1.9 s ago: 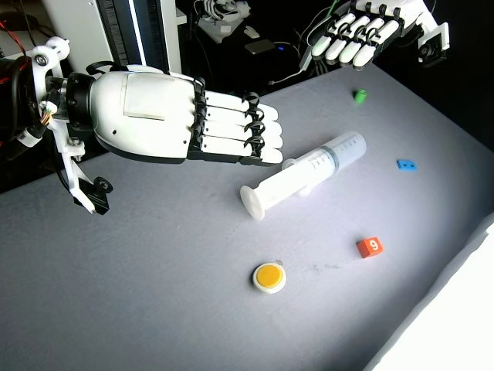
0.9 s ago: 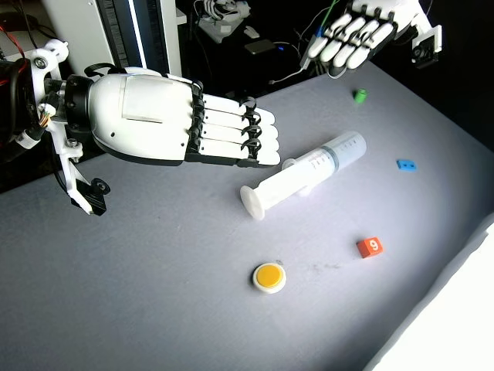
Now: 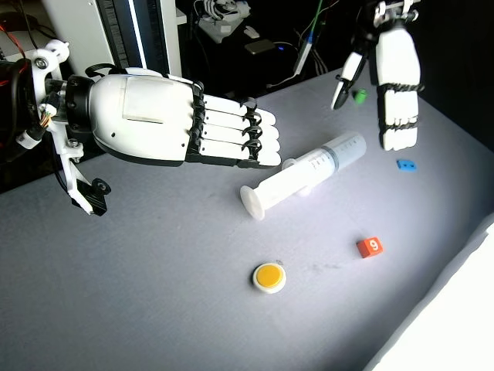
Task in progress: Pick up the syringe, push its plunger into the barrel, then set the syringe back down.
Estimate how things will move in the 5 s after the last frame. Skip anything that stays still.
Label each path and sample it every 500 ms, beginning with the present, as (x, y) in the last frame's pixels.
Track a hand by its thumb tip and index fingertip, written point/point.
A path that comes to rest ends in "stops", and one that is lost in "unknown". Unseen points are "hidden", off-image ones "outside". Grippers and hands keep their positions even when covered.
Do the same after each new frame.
large clear plastic syringe: (306, 172) (306, 172) (306, 172) (299, 169) (299, 169) (297, 165) (294, 161) (300, 158) (321, 148) (333, 141) (337, 136)
left robot hand: (212, 101)/(275, 119) (212, 101)/(275, 118) (212, 100)/(275, 117) (212, 101)/(275, 119) (213, 100)/(276, 117) (216, 98)/(284, 134) (218, 95)/(292, 151) (230, 118)/(272, 223) (246, 110)/(286, 204) (283, 100)/(312, 195) (299, 88)/(331, 177)
right robot hand: (334, 108)/(386, 148) (315, 119)/(360, 163) (296, 129)/(335, 177) (287, 135)/(322, 184) (289, 139)/(323, 185) (286, 136)/(315, 178) (284, 132)/(307, 171) (296, 129)/(317, 168) (310, 121)/(340, 158) (316, 117)/(349, 153) (316, 117)/(353, 150)

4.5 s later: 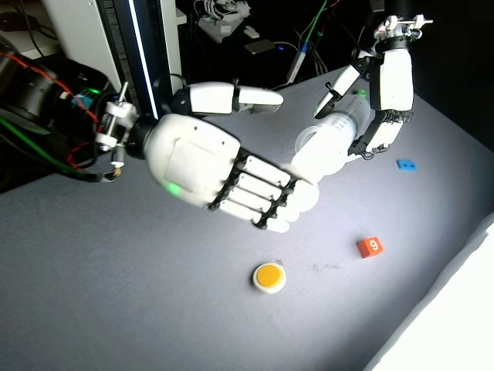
large clear plastic syringe: (333, 141) (337, 136) (339, 132) (338, 131) (334, 136) (327, 144) (317, 148) (314, 155) stops
left robot hand: (283, 100)/(312, 195) (299, 88)/(331, 177) (308, 77)/(340, 155) (306, 71)/(338, 146) (285, 87)/(318, 175) (257, 106)/(292, 209) (237, 108)/(280, 205) (232, 107)/(278, 201) (233, 108)/(276, 199) (232, 110)/(229, 173) (228, 117)/(205, 159)
right robot hand: (316, 117)/(349, 153) (316, 117)/(353, 150) (317, 116)/(353, 149) (315, 115)/(348, 149) (313, 122)/(342, 157) (310, 131)/(333, 166) (303, 134)/(322, 168) (287, 135)/(330, 186) (297, 124)/(350, 181) (314, 86)/(347, 111) (323, 64)/(339, 71)

